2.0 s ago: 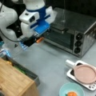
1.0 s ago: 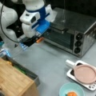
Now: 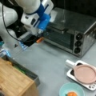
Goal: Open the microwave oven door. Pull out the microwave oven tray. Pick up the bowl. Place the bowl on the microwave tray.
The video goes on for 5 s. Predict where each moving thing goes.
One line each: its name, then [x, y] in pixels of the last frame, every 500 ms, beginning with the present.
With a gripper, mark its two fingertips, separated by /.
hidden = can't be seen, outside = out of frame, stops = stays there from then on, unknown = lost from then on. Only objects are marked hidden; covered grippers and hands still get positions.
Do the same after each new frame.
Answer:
glass oven door: [58, 36] [58, 36] [58, 36] [58, 36] [58, 36] [58, 36] [58, 36] [58, 37] [57, 37] [54, 40] [51, 42]
gripper: [42, 30]/[49, 19] [44, 28]/[51, 16] [49, 24]/[56, 13] [53, 22]/[60, 11] [56, 24]/[62, 13] [57, 23]/[63, 13] [58, 25]/[65, 15] [59, 27]/[65, 16] [59, 28]/[65, 17] [54, 34]/[60, 24] [51, 40]/[56, 29]

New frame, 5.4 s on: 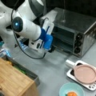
glass oven door: [49, 44] [49, 47] [50, 50] [50, 53] stops
gripper: [48, 46]/[53, 34] [43, 53]/[47, 42] [43, 53]/[47, 41] [49, 48]/[50, 36] [54, 47]/[52, 36] [56, 49]/[53, 38] [58, 45]/[54, 34] [59, 43]/[55, 33] [59, 44]/[55, 34] [60, 43]/[56, 33] [61, 42]/[57, 32]

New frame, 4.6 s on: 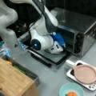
metal oven tray: [64, 35] [64, 35] [64, 35] [64, 35] [63, 36] [61, 38] [59, 39] [59, 39] [59, 40] [59, 41] [59, 41]
gripper: [61, 42]/[56, 33] [61, 41]/[57, 33] [60, 38]/[59, 36] [60, 38]/[59, 36] [59, 38]/[58, 37] [56, 41]/[55, 39] [53, 43]/[52, 41] [53, 43]/[52, 42] [52, 44]/[52, 42] [53, 48]/[51, 40] [53, 50]/[50, 40]

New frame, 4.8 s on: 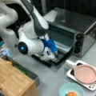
gripper: [54, 49]/[50, 39] [51, 51]/[51, 40] [51, 49]/[53, 38] [49, 45]/[54, 35] [47, 42]/[53, 33] [47, 40]/[54, 31] [48, 40]/[56, 31] [50, 44]/[59, 35] [59, 46]/[67, 36] [60, 50]/[68, 40] [60, 61]/[69, 50]

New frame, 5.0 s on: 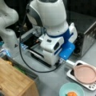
gripper: [60, 61]/[69, 50] [61, 73]/[70, 60] [62, 84]/[70, 69] [64, 91]/[73, 77] outside/[74, 84] outside/[72, 92] outside/[73, 94] outside outside outside outside

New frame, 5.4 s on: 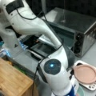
teal bowl with orange food: [72, 93] [73, 93] [75, 92] [76, 87] [75, 79] [71, 69] [68, 61] [65, 53] [62, 48] [60, 45] [57, 42]
gripper: outside outside outside outside [71, 89]/[72, 89] [67, 80]/[67, 80] [61, 71]/[61, 70] [58, 62]/[58, 61] [56, 54]/[56, 53] [52, 50]/[53, 49] [51, 49]/[52, 49]

